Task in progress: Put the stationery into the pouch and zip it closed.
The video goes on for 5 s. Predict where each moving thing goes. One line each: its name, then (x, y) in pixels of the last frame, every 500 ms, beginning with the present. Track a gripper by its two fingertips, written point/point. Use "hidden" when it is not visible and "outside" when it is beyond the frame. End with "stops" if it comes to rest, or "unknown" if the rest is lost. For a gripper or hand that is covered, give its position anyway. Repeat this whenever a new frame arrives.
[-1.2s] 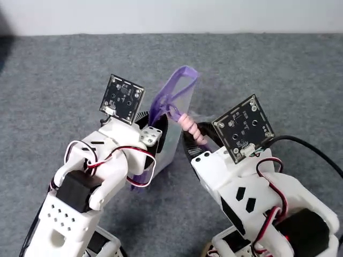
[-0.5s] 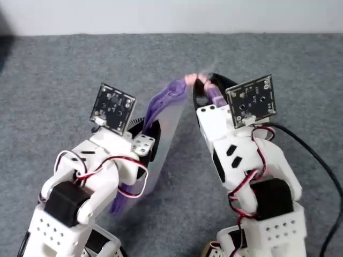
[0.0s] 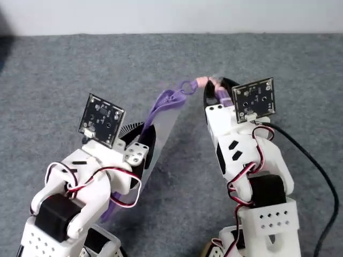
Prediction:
purple mesh zipper pouch: (144, 152) (139, 154) (118, 146) (112, 143) (117, 144) (122, 144) (118, 143) (114, 143) (126, 150) (140, 158) (144, 148)
left gripper: (144, 122)/(153, 125) (130, 124)/(140, 125) (99, 126)/(109, 125) (92, 127)/(101, 126) (98, 130)/(108, 129) (106, 130)/(115, 131) (106, 132)/(116, 133) (106, 132)/(115, 133) (117, 132)/(129, 135) (132, 131)/(147, 137) (107, 128)/(133, 133)
right gripper: (210, 80)/(221, 78) (208, 94)/(219, 92) (226, 109)/(231, 109) (219, 106)/(225, 105) (189, 101)/(198, 99) (156, 99)/(170, 93) (147, 96)/(161, 87) (134, 91)/(162, 75) (150, 98)/(181, 84) (174, 108)/(205, 98) (195, 121)/(220, 115)

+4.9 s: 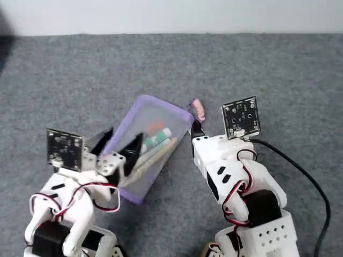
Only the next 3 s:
left gripper: (113, 128)/(143, 133) (84, 131)/(93, 132) (79, 143)/(83, 143) (91, 154)/(95, 154) (98, 165)/(103, 165) (98, 170)/(102, 171) (98, 173)/(102, 174)
right gripper: (196, 119)/(225, 112) (194, 129)/(202, 125) (212, 143)/(216, 140) (229, 159)/(234, 158) (231, 178)/(235, 176) (230, 181)/(234, 179) (229, 183)/(234, 182)

